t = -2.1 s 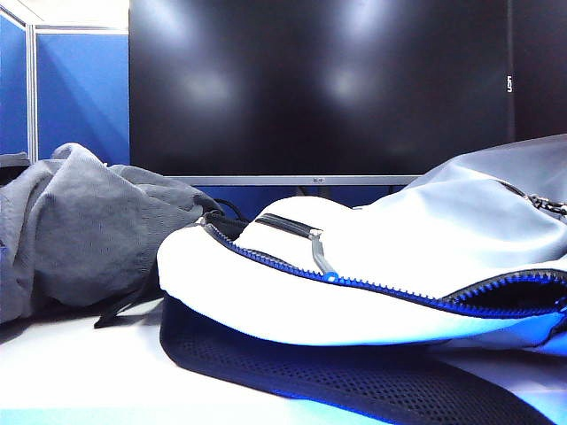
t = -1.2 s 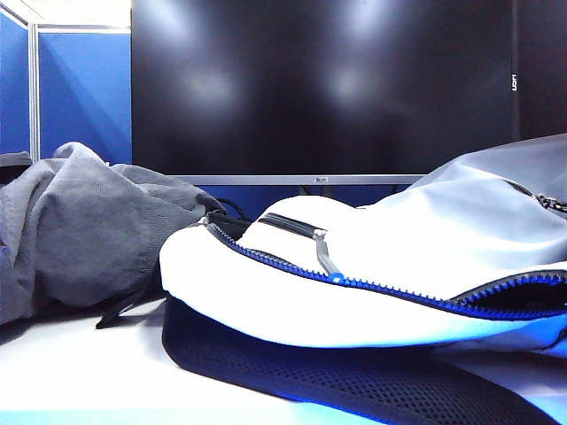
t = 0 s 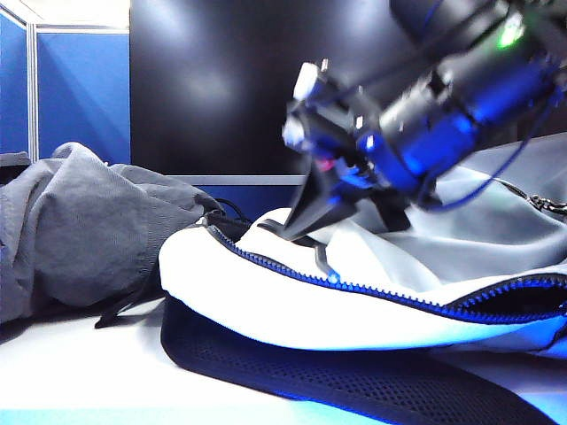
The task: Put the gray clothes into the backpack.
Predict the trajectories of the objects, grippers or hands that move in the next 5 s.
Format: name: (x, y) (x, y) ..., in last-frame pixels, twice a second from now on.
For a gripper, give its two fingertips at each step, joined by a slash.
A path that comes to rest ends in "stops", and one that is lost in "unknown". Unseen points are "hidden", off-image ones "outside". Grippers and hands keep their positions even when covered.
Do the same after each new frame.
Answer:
white and gray backpack: (391, 268) (390, 255) (391, 223) (395, 211) (395, 211) (395, 211) (395, 211) (395, 211) (396, 208) (399, 204) (402, 202)
gray clothes: (92, 230) (92, 230) (92, 230) (92, 230) (92, 230) (92, 230) (92, 232) (88, 241) (111, 160) (156, 144) (259, 177)
robot's left gripper: outside outside outside outside outside outside/(52, 115) (75, 214)/(130, 238) (73, 220)/(124, 254) (135, 190)/(138, 191) (221, 81)/(224, 79) (372, 128)/(375, 127)
robot's right gripper: (278, 228)/(296, 235) (277, 208)/(281, 210) (349, 6)/(350, 11) outside/(370, 1) outside outside outside outside outside outside outside

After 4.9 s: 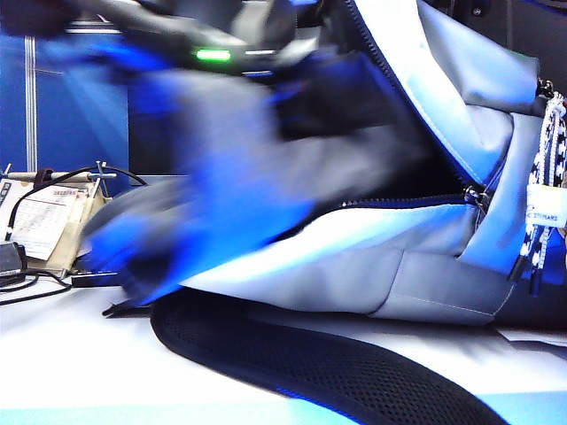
white and gray backpack: (401, 202) (405, 199) (413, 191) (408, 198) (407, 198) (402, 207) (392, 245) stops
gray clothes: (252, 177) (312, 174) (341, 161) (341, 173) (338, 176) (329, 188) (317, 262) stops
robot's left gripper: (356, 133)/(359, 132) (454, 129)/(457, 128) (496, 120)/(522, 107) (420, 149)/(459, 126) (323, 139)/(353, 128) (266, 65)/(298, 55) outside outside outside outside outside
robot's right gripper: outside outside outside outside outside outside outside/(369, 3) outside outside outside outside

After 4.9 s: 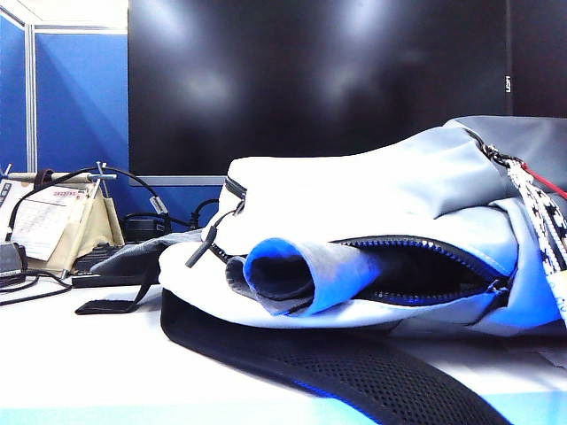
robot's left gripper: outside outside outside (3, 59)/(5, 58) (1, 58)/(2, 57) outside outside outside outside stops

